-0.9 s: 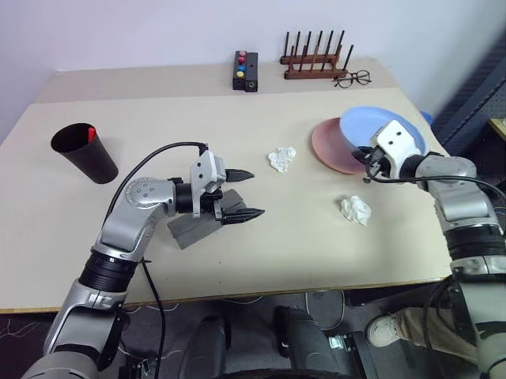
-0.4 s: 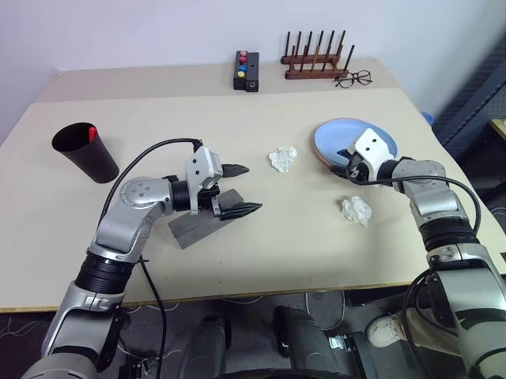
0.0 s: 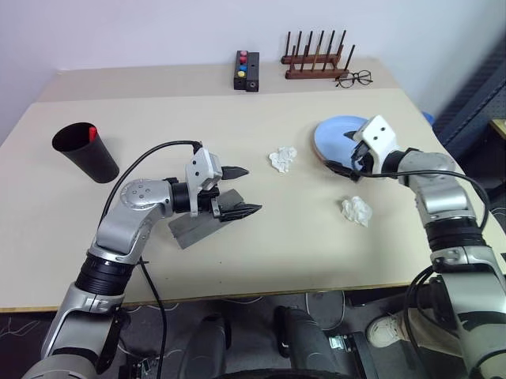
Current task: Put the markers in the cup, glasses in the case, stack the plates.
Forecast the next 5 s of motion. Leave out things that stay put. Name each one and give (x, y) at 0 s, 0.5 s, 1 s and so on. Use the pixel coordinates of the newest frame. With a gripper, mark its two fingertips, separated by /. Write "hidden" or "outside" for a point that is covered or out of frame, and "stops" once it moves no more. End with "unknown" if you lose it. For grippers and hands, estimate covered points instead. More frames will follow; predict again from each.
crumpled white tissue: (356, 210) (356, 210) (356, 210) (351, 182) (347, 153) (340, 137) (336, 139) (331, 140) stops
left gripper: (249, 172)/(263, 206) (258, 182)/(265, 220) (262, 190)/(266, 228) (260, 182)/(268, 218) (259, 173)/(270, 208) (255, 163)/(270, 196) (244, 153)/(264, 183) (234, 143)/(259, 171) (223, 141)/(250, 165) (213, 141)/(242, 163) (210, 142)/(240, 164)
right gripper: (343, 134)/(323, 162) (375, 179)/(355, 206) (369, 201)/(352, 224) (360, 176)/(347, 191) (350, 151)/(343, 158) (338, 134)/(330, 140) (329, 131)/(315, 145) (320, 128)/(300, 150) (300, 145)/(280, 162) (288, 155)/(268, 168) (283, 155)/(272, 162)

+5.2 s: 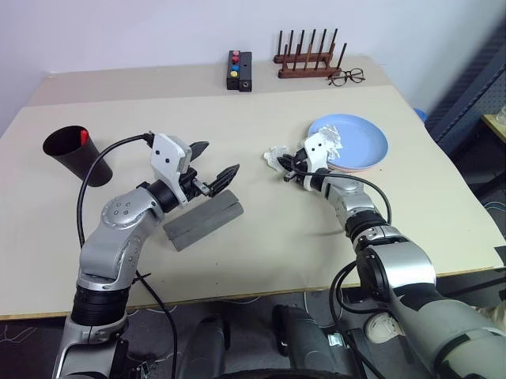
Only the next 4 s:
crumpled white tissue: (277, 158) (281, 138) (313, 118) (350, 116) (356, 128) (355, 142) (358, 143) stops
left gripper: (210, 142)/(240, 164) (215, 143)/(245, 164) (218, 142)/(247, 163) (219, 142)/(248, 163) (221, 142)/(250, 163) (218, 144)/(246, 167) (196, 161)/(223, 186) (157, 196)/(187, 221) (145, 213)/(177, 238)
right gripper: (281, 155)/(277, 158) (294, 128)/(289, 130) (325, 109)/(321, 112) (359, 110)/(356, 114) (371, 114)/(360, 119) (365, 112)/(340, 126) (351, 128)/(328, 155) (363, 178)/(345, 208) (382, 195)/(361, 221)

